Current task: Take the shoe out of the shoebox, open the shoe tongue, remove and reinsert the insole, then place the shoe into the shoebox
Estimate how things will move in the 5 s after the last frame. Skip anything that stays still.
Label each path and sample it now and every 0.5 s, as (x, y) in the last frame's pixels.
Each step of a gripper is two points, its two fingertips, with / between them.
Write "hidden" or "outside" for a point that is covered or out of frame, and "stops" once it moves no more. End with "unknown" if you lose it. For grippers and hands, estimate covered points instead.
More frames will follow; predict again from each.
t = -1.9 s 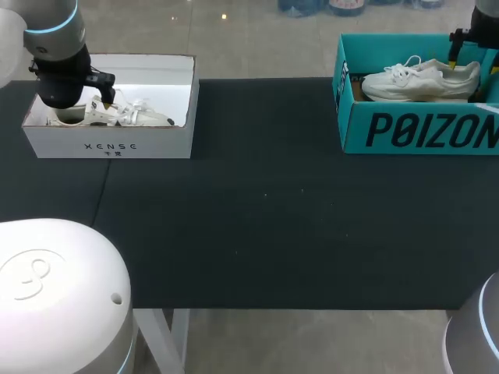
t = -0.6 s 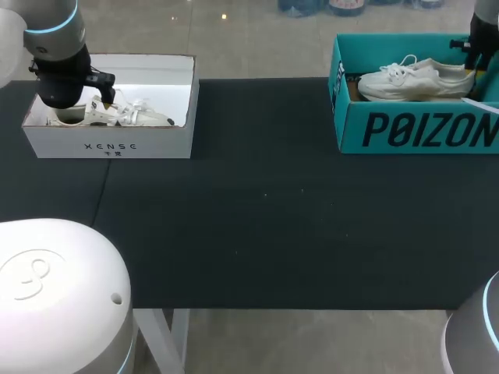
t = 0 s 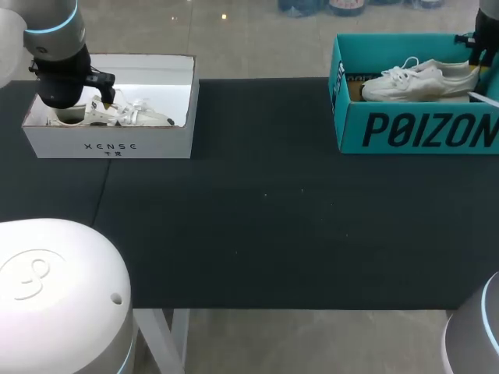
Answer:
white sneaker: (420, 84) (424, 71) (427, 57) (424, 83) (419, 118) (414, 153) (370, 180) (337, 190) (314, 195) (293, 206) (288, 208)
robot's right gripper: (474, 71)/(477, 71) (483, 57)/(486, 58) (490, 41)/(493, 42) (497, 40)/outside outside outside (450, 165)/(454, 166) (411, 177)/(415, 178) (386, 179)/(390, 180) (359, 191)/(363, 192) (349, 197)/(356, 199)

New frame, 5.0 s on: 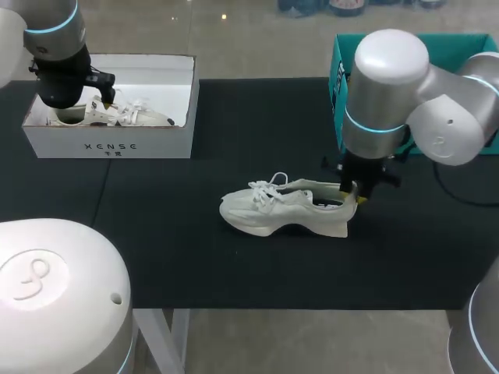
robot's right gripper: (349, 197)/(356, 199) (341, 187)/(378, 195) (367, 193)/(407, 187) (370, 196)/(406, 184) (381, 200)/(410, 179) (415, 211)/(425, 178) (426, 216)/(421, 178) (429, 219)/(424, 180) (434, 219)/(429, 182) (441, 209)/(435, 178) (425, 217)/(422, 184)

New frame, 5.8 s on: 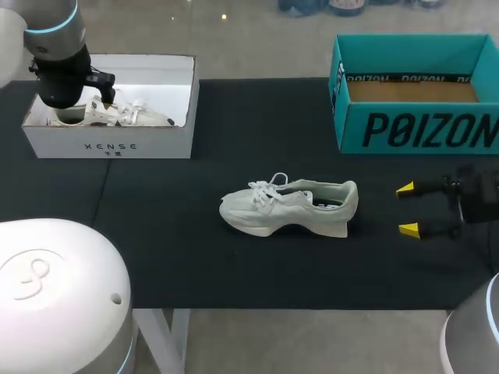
robot's right gripper: (400, 229)/(397, 198) (389, 230)/(386, 199) (376, 224)/(375, 193) (359, 224)/(356, 193) (349, 228)/(346, 199) (342, 230)/(339, 201) (340, 232)/(337, 202) (337, 231)/(334, 202) stops

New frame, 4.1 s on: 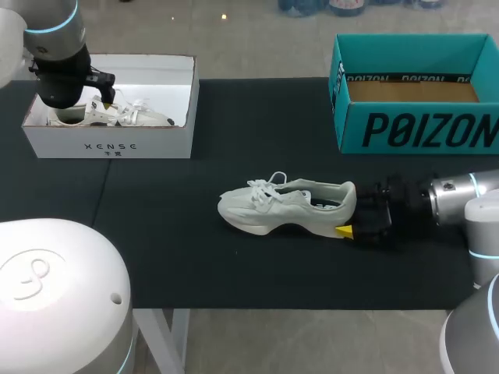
robot's left gripper: (105, 105)/(64, 98) (105, 105)/(64, 98) (120, 110)/(79, 104) (176, 131)/(134, 131) (195, 130)/(153, 136) (206, 132)/(166, 142) (226, 146)/(197, 168) (219, 142)/(209, 171) (222, 138)/(232, 167) (226, 146)/(256, 170) (228, 159)/(266, 175)

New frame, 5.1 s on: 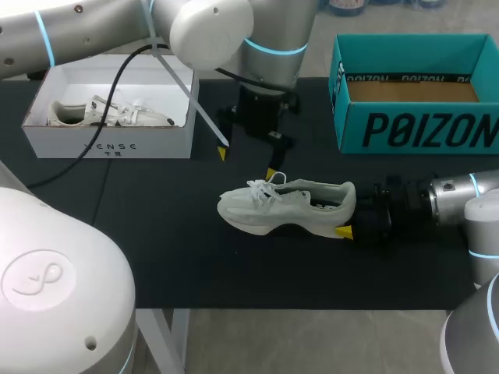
robot's left gripper: (228, 159)/(267, 175) (239, 169)/(280, 174) (260, 185)/(300, 189) (274, 186)/(312, 192) (280, 192)/(316, 200) (280, 197)/(298, 201) (277, 186)/(279, 186) (254, 185)/(262, 186) (254, 190)/(291, 190) (273, 191)/(285, 191) (264, 185)/(265, 185)

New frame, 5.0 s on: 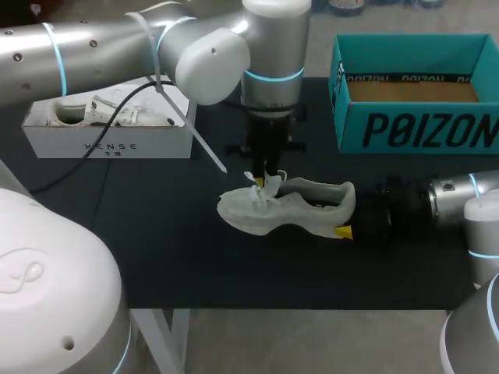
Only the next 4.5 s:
robot's left gripper: (264, 185)/(265, 185) (249, 195)/(260, 193) (236, 184)/(276, 182) (263, 157)/(303, 172) (273, 152)/(300, 179) (280, 150)/(300, 181) (297, 164)/(307, 195) (307, 180)/(308, 186) (308, 190)/(308, 190) (308, 210)/(308, 210)

